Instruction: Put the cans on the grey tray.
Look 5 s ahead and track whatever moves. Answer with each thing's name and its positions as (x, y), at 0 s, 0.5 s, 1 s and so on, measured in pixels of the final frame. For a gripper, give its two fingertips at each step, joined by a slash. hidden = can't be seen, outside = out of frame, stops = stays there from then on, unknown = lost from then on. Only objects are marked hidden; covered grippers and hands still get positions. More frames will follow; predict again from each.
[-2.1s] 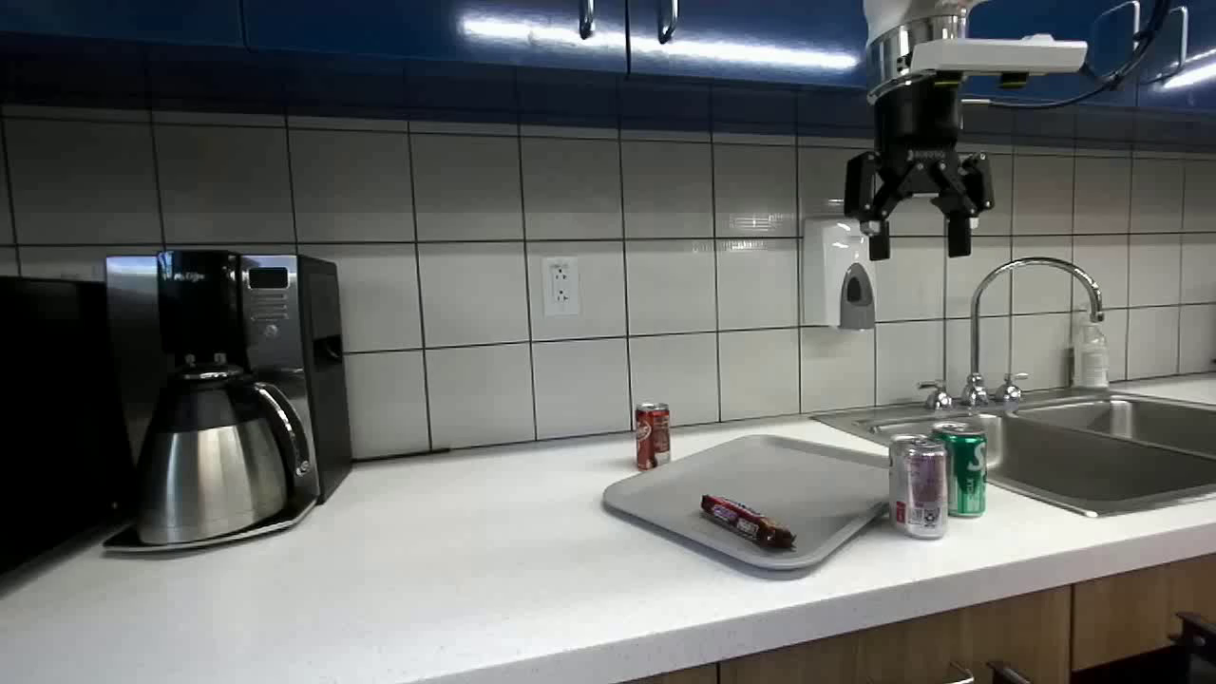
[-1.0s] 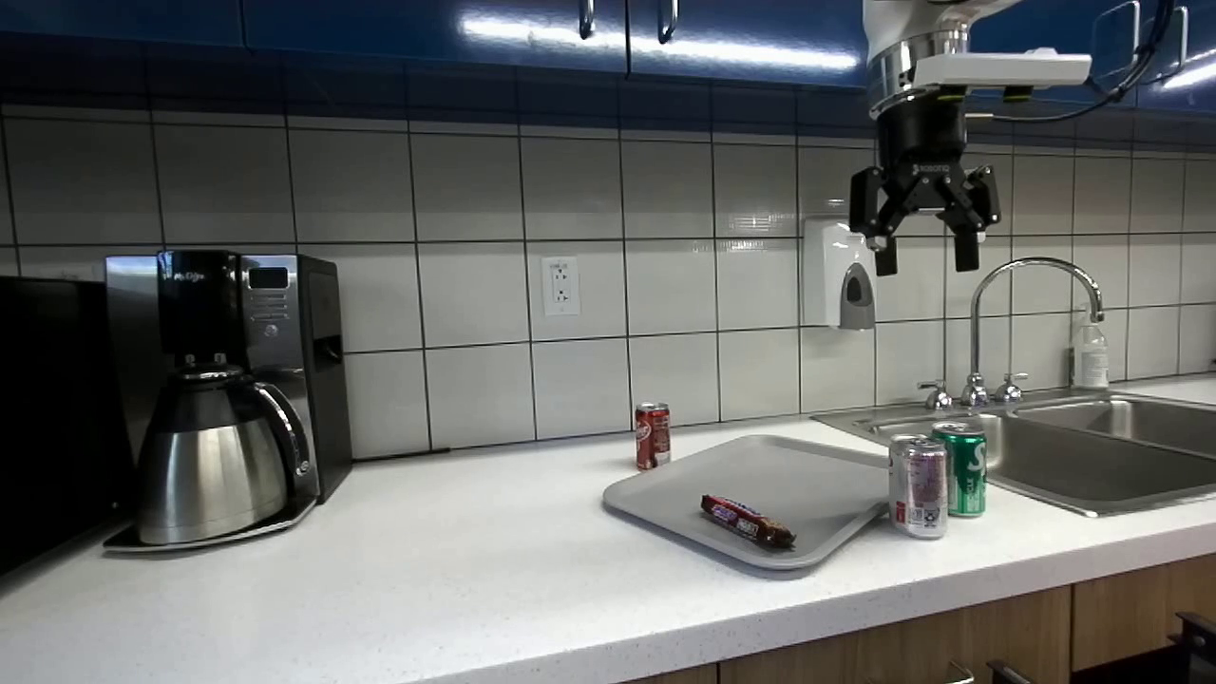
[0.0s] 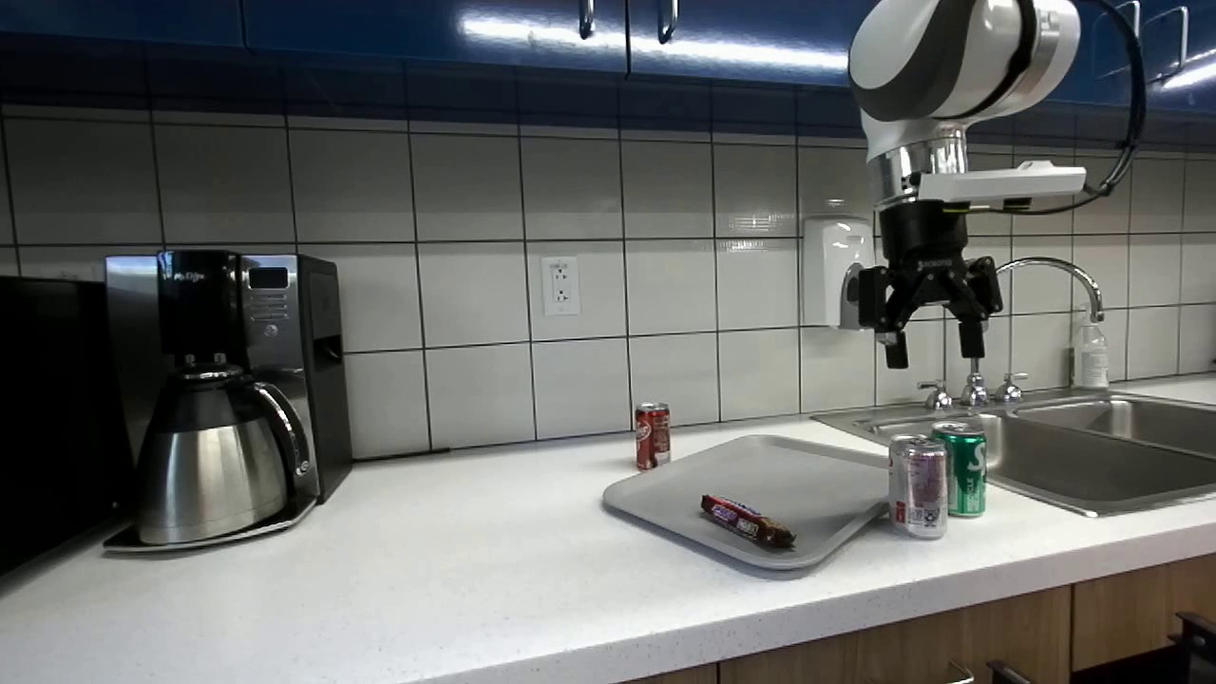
silver soda can: (918, 486) (918, 486) (918, 486) (918, 486) (918, 486) (918, 486) (918, 486) (915, 485) (898, 468) (863, 431) (835, 437)
gripper: (969, 356)/(904, 366) (959, 386)/(896, 396) (956, 413)/(894, 423) (953, 429)/(892, 440) (957, 445)/(896, 457) (954, 453)/(895, 466) (953, 462)/(896, 476) (938, 470)/(900, 480) (922, 459)/(885, 466) (881, 409)/(846, 415) (855, 426)/(821, 433)

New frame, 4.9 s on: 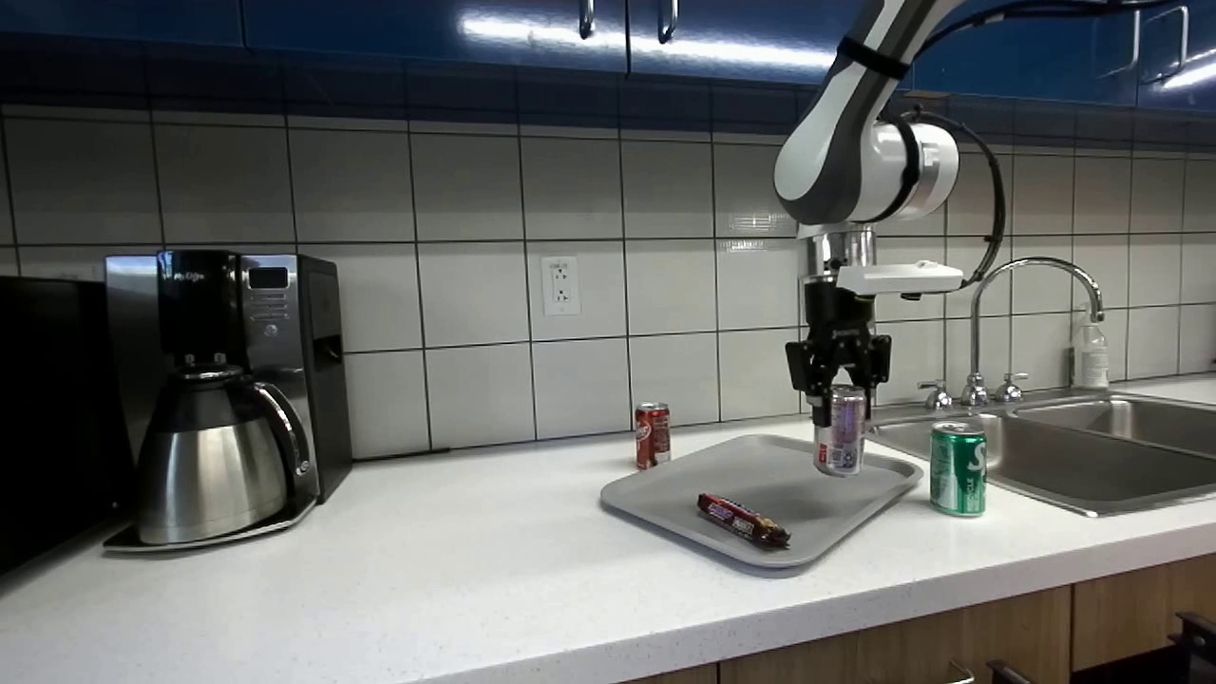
silver soda can: (838, 429) (827, 456) (821, 468) stops
gripper: (860, 418)/(826, 424) (849, 446)/(815, 454) (843, 451)/(803, 460) (842, 434)/(792, 445) (847, 380)/(798, 390) (919, 366)/(867, 377) (984, 371)/(929, 385) (1007, 393)/(951, 407) (1010, 411)/(954, 428) (1003, 427)/(946, 445) (993, 440)/(938, 457)

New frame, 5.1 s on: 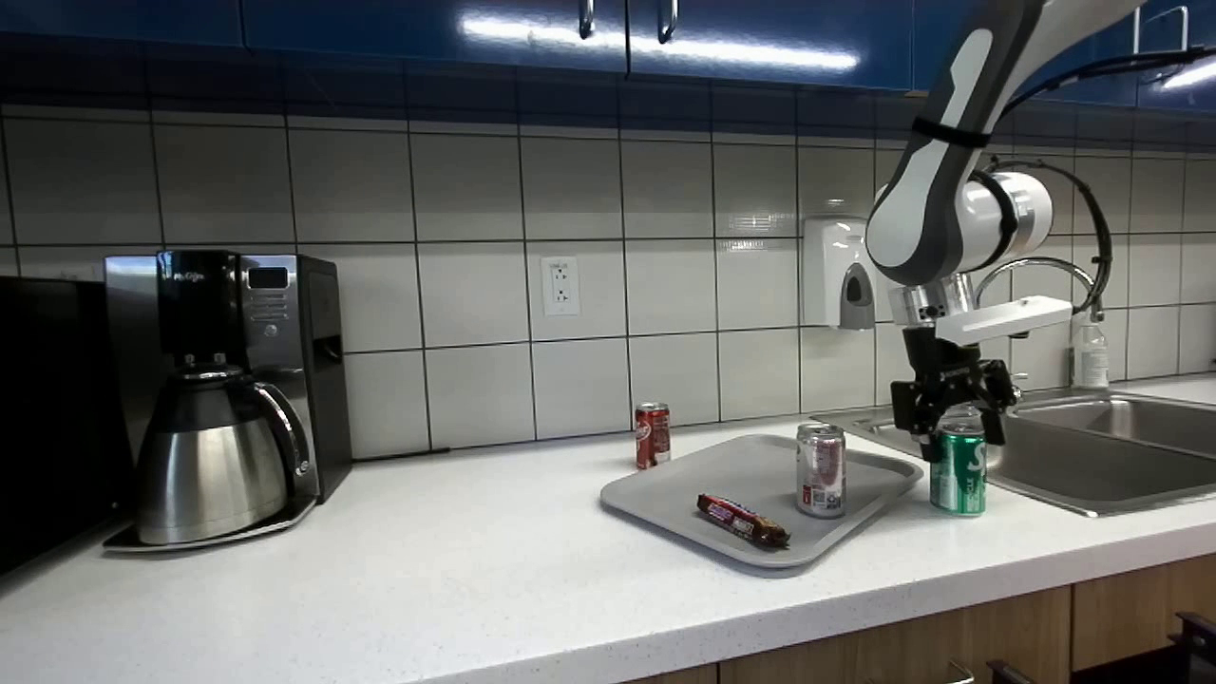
green soda can: (958, 469) (958, 469) (959, 469) (956, 461) (927, 432) (900, 413) (882, 432) (872, 439) stops
gripper: (992, 443)/(937, 461) (992, 451)/(938, 469) (990, 457)/(943, 472) (982, 460)/(944, 471) (946, 413)/(907, 420) (925, 407)/(888, 414) (902, 427)/(866, 435) (894, 436)/(858, 444) (899, 420)/(846, 432) (878, 378)/(827, 389) (843, 375)/(794, 386)

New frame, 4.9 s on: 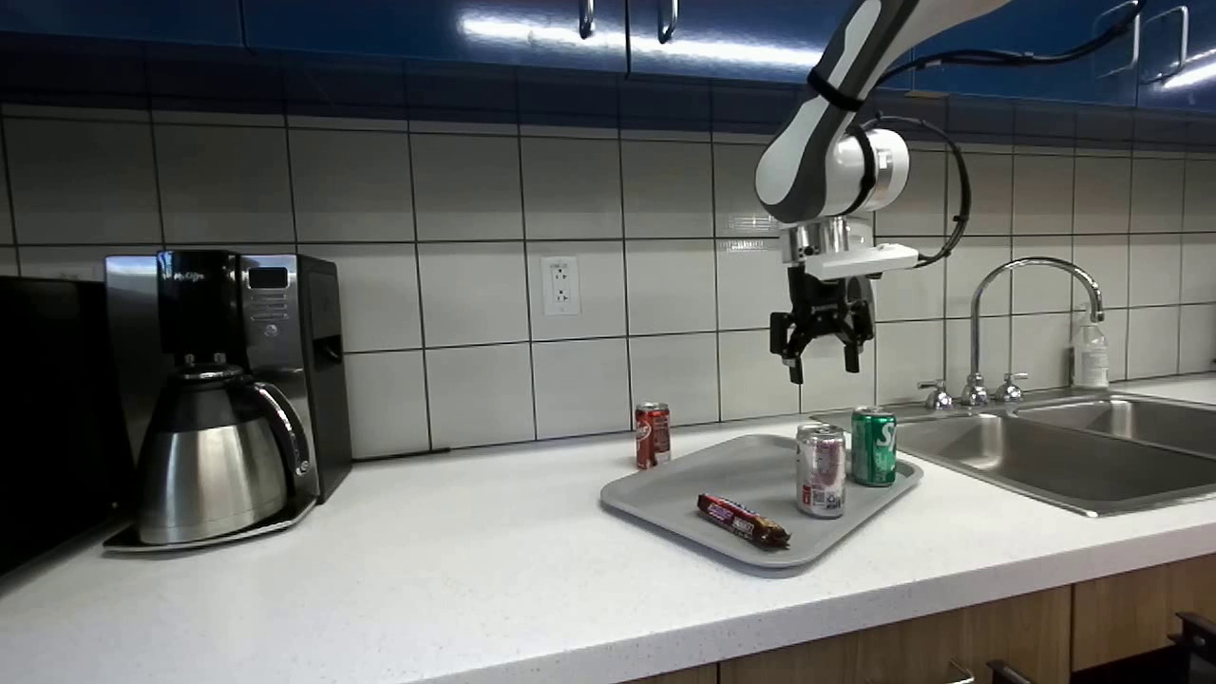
gripper: (851, 372)/(802, 383) (819, 387)/(769, 398) (782, 378)/(731, 388) (738, 382)/(686, 389) (709, 390)/(657, 397) (692, 394)/(641, 401) (681, 399)/(631, 406) (678, 408)/(628, 415) (682, 419)/(632, 427) (684, 425)/(635, 433) (678, 429)/(641, 436)

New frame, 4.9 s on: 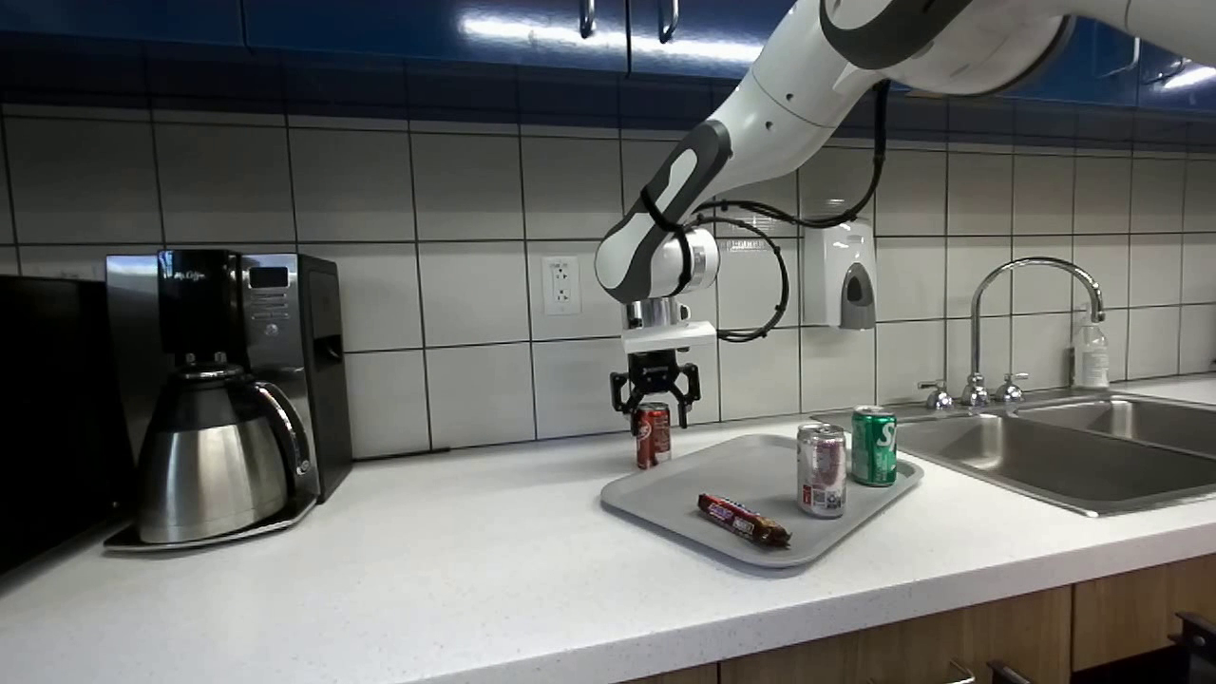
red soda can: (652, 437) (652, 416) (652, 394) (659, 388) (683, 412) (706, 436) (722, 449) stops
gripper: (682, 427)/(637, 434) (675, 430)/(642, 436) (667, 405)/(634, 409) (677, 373)/(644, 376) (709, 398)/(675, 403) (734, 435)/(698, 442) (741, 440)/(706, 447) (750, 432)/(705, 441) (755, 408)/(701, 418) (772, 367)/(718, 376) (810, 358)/(754, 367)

